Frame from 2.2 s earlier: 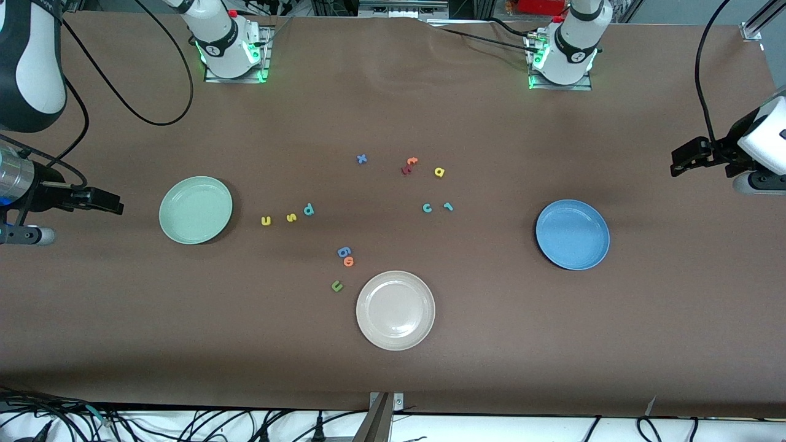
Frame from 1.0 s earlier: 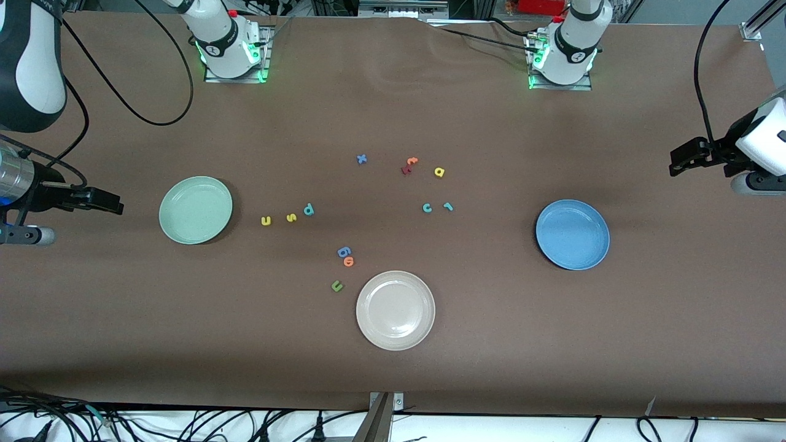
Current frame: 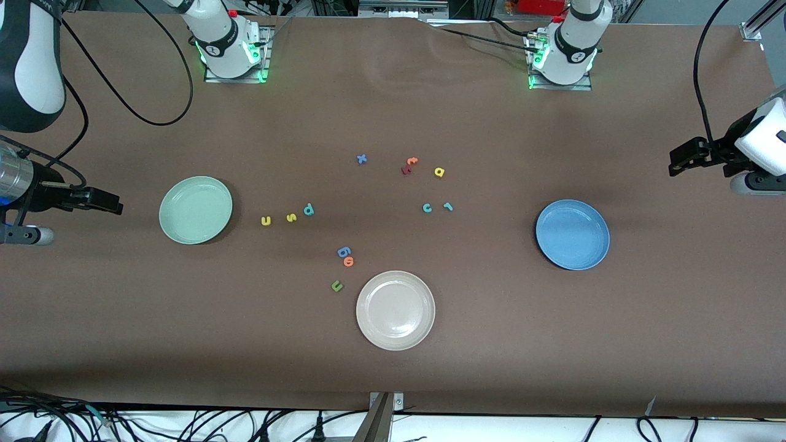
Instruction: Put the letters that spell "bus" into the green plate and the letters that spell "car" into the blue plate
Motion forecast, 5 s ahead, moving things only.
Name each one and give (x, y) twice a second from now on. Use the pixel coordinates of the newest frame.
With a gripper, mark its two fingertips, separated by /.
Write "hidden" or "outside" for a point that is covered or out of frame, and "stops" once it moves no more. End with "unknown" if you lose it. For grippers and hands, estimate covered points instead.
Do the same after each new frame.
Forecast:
robot's right gripper: (76, 207)/(120, 210) (76, 207)/(120, 210) (76, 207)/(120, 210) (76, 207)/(120, 210) (76, 207)/(120, 210) (76, 207)/(120, 210) (76, 207)/(120, 210) (75, 207)/(119, 210) (75, 207)/(119, 210) (79, 209)/(123, 211) (98, 213)/(142, 213)

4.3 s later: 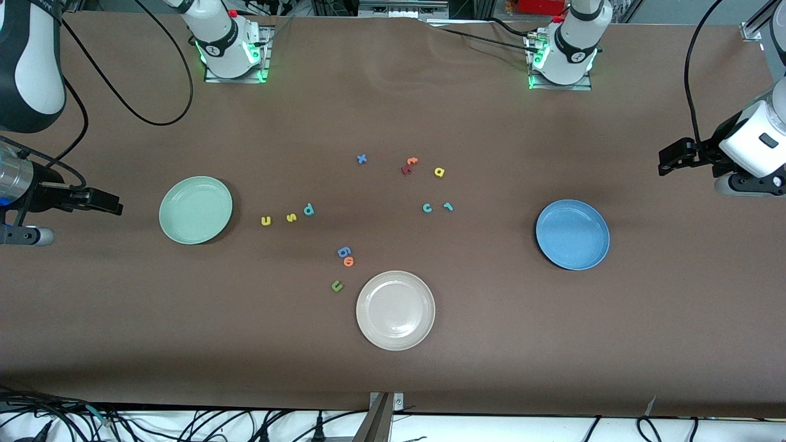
robot's left gripper: (663, 168)/(712, 170) (662, 168)/(712, 170) (662, 168)/(712, 170) (662, 168)/(712, 169) (661, 169)/(711, 170) (660, 169)/(709, 170) (650, 170)/(699, 171) (649, 170)/(698, 171) (622, 182)/(667, 184) (569, 190)/(611, 193) (502, 211)/(540, 209)
robot's right gripper: (76, 207)/(120, 210) (94, 211)/(138, 212) (103, 215)/(147, 215) (144, 220)/(186, 223) (207, 232)/(245, 235) (241, 233)/(274, 235) (249, 224)/(278, 225) (256, 222)/(275, 223) (263, 222)/(275, 223) (263, 225)/(271, 225) (208, 221)/(218, 222)

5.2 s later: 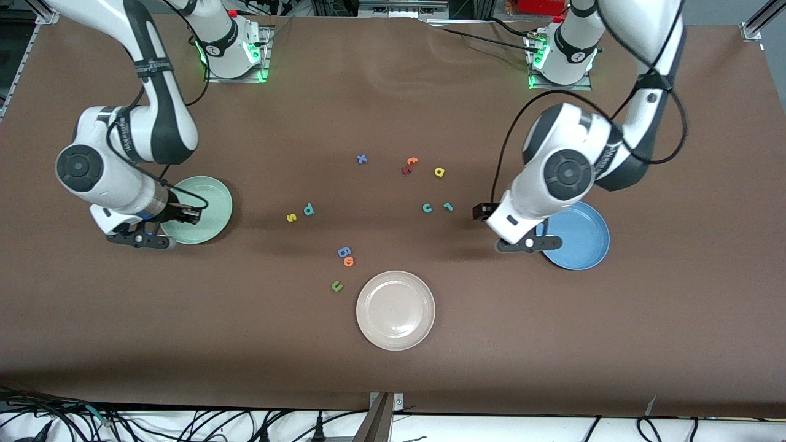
robot's left gripper: (484, 215)/(521, 213) (456, 217)/(490, 216) (432, 200)/(464, 200) (429, 184)/(460, 185) (426, 176)/(456, 178) (425, 170)/(454, 173) (425, 167)/(449, 169) stops
robot's right gripper: (187, 219)/(197, 221) (184, 214)/(192, 215) (184, 214)/(192, 215) (176, 212)/(193, 213) (185, 219)/(218, 220) (241, 220)/(273, 220) (269, 218)/(301, 216) (276, 221)/(299, 220) (277, 221)/(298, 220) (282, 221)/(292, 221) (278, 223)/(287, 223)

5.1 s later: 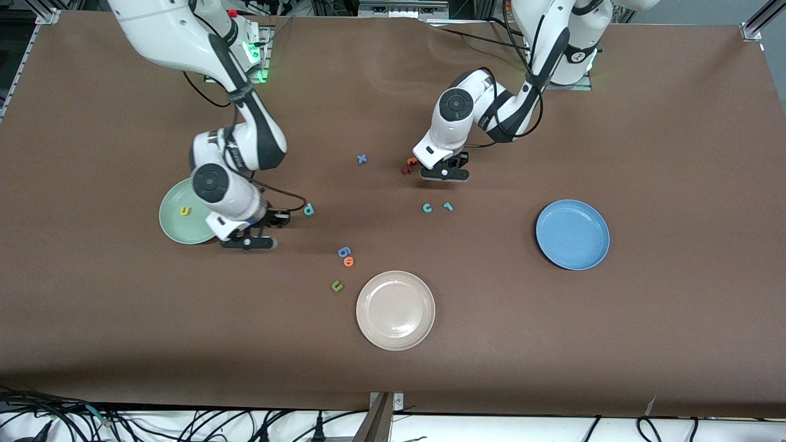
robot's left gripper: (430, 166)/(445, 167) (430, 168)/(446, 169) (430, 169)/(446, 169) (432, 170)/(444, 170) (434, 170)/(443, 170) (434, 170)/(443, 170) (437, 176)/(447, 176) (458, 186)/(468, 186) (506, 202)/(516, 205) (553, 217)/(563, 221) (564, 226)/(576, 232)
robot's right gripper: (270, 224)/(279, 224) (209, 212)/(218, 214) (197, 203)/(206, 204) (186, 202)/(205, 204) (204, 204)/(235, 209) (253, 203)/(282, 214) (288, 204)/(314, 218) (292, 205)/(315, 218) (294, 207)/(315, 219) (299, 208)/(319, 220) (305, 213)/(315, 219)

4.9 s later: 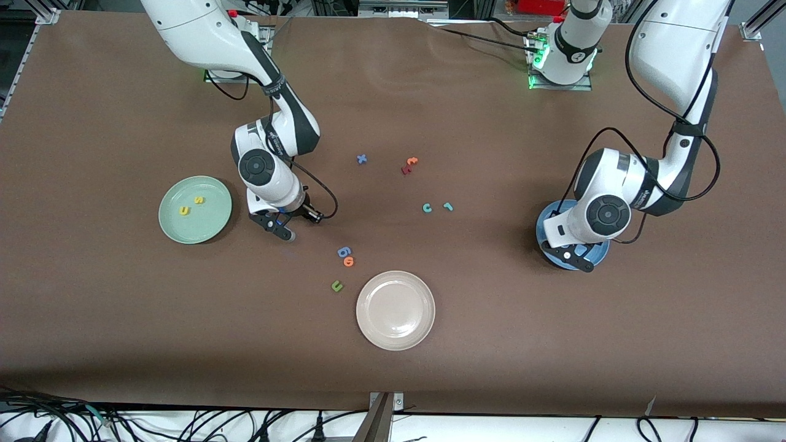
teal letter b: hidden hidden hidden (234, 209) (216, 210) stops
robot's left gripper: (564, 225)/(574, 230) (559, 223)/(587, 237) (509, 227)/(540, 235) (462, 217)/(493, 219) (441, 208)/(471, 207) (439, 204)/(468, 203) (437, 201)/(462, 201) (438, 200)/(458, 200) stops
robot's right gripper: (304, 212)/(316, 219) (307, 214)/(313, 218) (288, 215)/(295, 218) (229, 214)/(237, 216) (204, 214)/(212, 215) (198, 215)/(217, 217) (151, 213)/(187, 218) (103, 217)/(144, 223) (98, 219)/(141, 225) stops

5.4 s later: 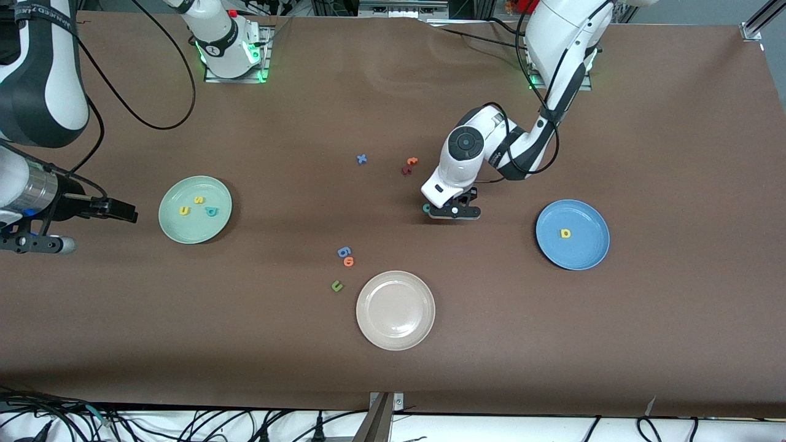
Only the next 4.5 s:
robot's left gripper: (441, 202)/(452, 202) (442, 202)/(450, 202) (443, 202)/(450, 202) (443, 202)/(449, 202) (445, 202)/(451, 202) (460, 209)/(466, 209) (512, 225)/(519, 226) (560, 228)/(566, 230) (578, 225)/(592, 232) (537, 224)/(569, 234)
robot's right gripper: (93, 214)/(134, 218) (83, 212)/(126, 215) (55, 202)/(101, 207) (43, 195)/(91, 199) (71, 199)/(116, 203) (77, 200)/(122, 204) (75, 200)/(120, 204) (75, 200)/(120, 204) (75, 200)/(120, 205) (82, 200)/(127, 205)

